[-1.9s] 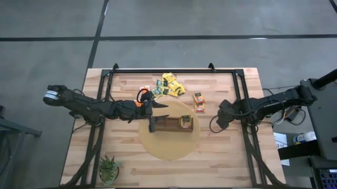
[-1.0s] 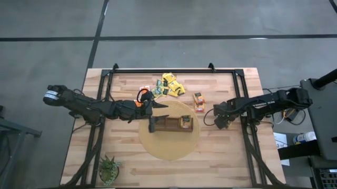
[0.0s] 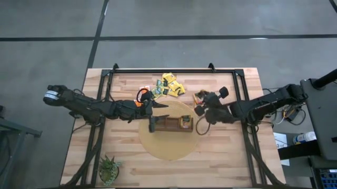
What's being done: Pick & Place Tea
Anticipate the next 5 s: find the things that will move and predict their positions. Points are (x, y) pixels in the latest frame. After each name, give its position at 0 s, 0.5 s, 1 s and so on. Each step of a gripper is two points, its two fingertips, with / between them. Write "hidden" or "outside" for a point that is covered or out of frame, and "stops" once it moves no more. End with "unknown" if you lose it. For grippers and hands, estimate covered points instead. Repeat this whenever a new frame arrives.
orange-yellow tea packet: (200, 96) (194, 99) (192, 101) (192, 102) (191, 103) (191, 103) (191, 103) (187, 107) (183, 112) (180, 115) (180, 115)
robot's left gripper: (168, 106)/(169, 114) (173, 101)/(176, 109) (185, 102)/(187, 110) (187, 99)/(191, 106) (187, 102)/(190, 107) (188, 105)/(188, 105) (187, 106)/(187, 106) (177, 109)/(177, 109) stops
robot's right gripper: (201, 91)/(202, 91) (193, 99)/(193, 98) (192, 100)/(193, 100) (191, 102)/(191, 102) (191, 102)/(191, 102) (190, 103)/(191, 102) (189, 104)/(194, 98) (191, 107)/(198, 99) (182, 127)/(183, 117) (178, 120)/(180, 111) (177, 116)/(178, 113)

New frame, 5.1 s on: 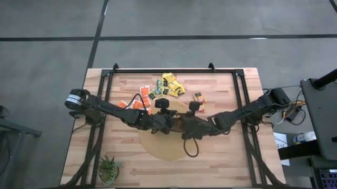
orange-yellow tea packet: (180, 115) (180, 114) (180, 114) (180, 114) (184, 107) (194, 108) (197, 116) (193, 121) (187, 121) stops
robot's left gripper: (177, 111)/(177, 111) (176, 110)/(176, 110) (176, 110)/(176, 110) (175, 106)/(176, 110) (172, 105)/(173, 110) (165, 102)/(166, 107) (159, 99)/(161, 104) stops
robot's right gripper: (178, 115)/(178, 114) (178, 114)/(178, 114) (178, 114)/(178, 114) (178, 114)/(178, 114) (188, 108)/(188, 108) (198, 108)/(198, 108) (200, 116)/(200, 116) (194, 121)/(194, 121) (188, 121)/(188, 121) (185, 119)/(185, 119) (185, 122)/(185, 119)

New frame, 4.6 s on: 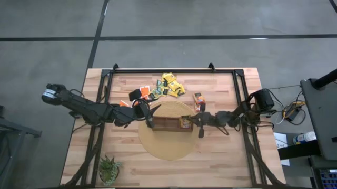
robot's right gripper: (185, 119)/(185, 119) (185, 123)/(185, 118) (189, 126)/(189, 119) (197, 115)/(199, 110) (189, 126)/(190, 121) (185, 125)/(185, 124) (185, 125)/(185, 125) (186, 129)/(186, 129) (186, 129)/(186, 129) (187, 132)/(187, 127) (191, 126)/(191, 119)

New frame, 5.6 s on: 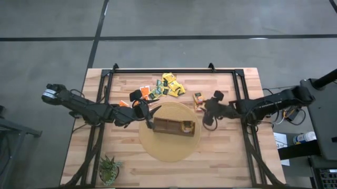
orange-yellow tea packet: (200, 107) (200, 107) hidden hidden hidden (198, 104) (198, 104) (198, 103) (198, 101) (199, 96) (195, 92)
orange-yellow tea packet: (199, 98) (199, 98) (197, 97) (196, 97) (194, 98) (193, 98) (193, 98) (193, 97) (191, 94) stops
robot's right gripper: (200, 107)/(203, 102) (200, 102)/(203, 98) (199, 101)/(203, 98) (196, 100)/(197, 99) (195, 99)/(195, 99) (196, 102)/(196, 102) (200, 107)/(202, 103) (200, 111)/(203, 106) (203, 107)/(204, 106) (202, 96)/(202, 96) (200, 92)/(200, 92)

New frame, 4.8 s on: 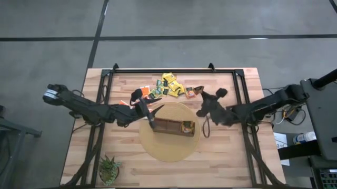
orange-yellow tea packet: (199, 90) (189, 95) (182, 100) (181, 102) (180, 105) (177, 106) (175, 109) (175, 115) (175, 116) (174, 116) (178, 118)
robot's left gripper: (162, 98)/(164, 104) (168, 99)/(171, 104) (172, 97)/(174, 103) (180, 101)/(182, 106) (182, 104)/(182, 104) (175, 106)/(175, 106) (173, 109)/(173, 109) (174, 115)/(174, 115) (174, 115)/(174, 115) (175, 113)/(174, 114) (175, 110)/(175, 116)
robot's right gripper: (202, 91)/(202, 91) (192, 95)/(193, 94) (185, 101)/(185, 101) (182, 103)/(183, 103) (182, 106)/(183, 104) (181, 111)/(186, 104) (176, 124)/(177, 115) (175, 121)/(176, 113) (176, 116)/(176, 116) stops

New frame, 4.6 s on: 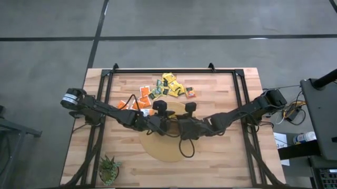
orange-yellow tea packet: (174, 115) (180, 119) (186, 122) (188, 124) stops
robot's left gripper: (175, 112)/(174, 114) (175, 110)/(175, 117) (169, 102)/(171, 108) (169, 101)/(171, 108) (169, 101)/(171, 108) (169, 101)/(171, 108) (169, 101)/(171, 108) (169, 101)/(171, 108) (169, 101)/(171, 108) (168, 100)/(170, 107) (166, 101)/(168, 109)
robot's right gripper: (176, 115)/(176, 115) (180, 113)/(180, 113) (191, 120)/(191, 120) (192, 126)/(192, 126) (189, 128)/(189, 128) (193, 126)/(193, 126) (193, 129)/(193, 129) (192, 130)/(192, 127) (192, 124)/(193, 119) (190, 133)/(190, 130) (188, 132)/(188, 132)

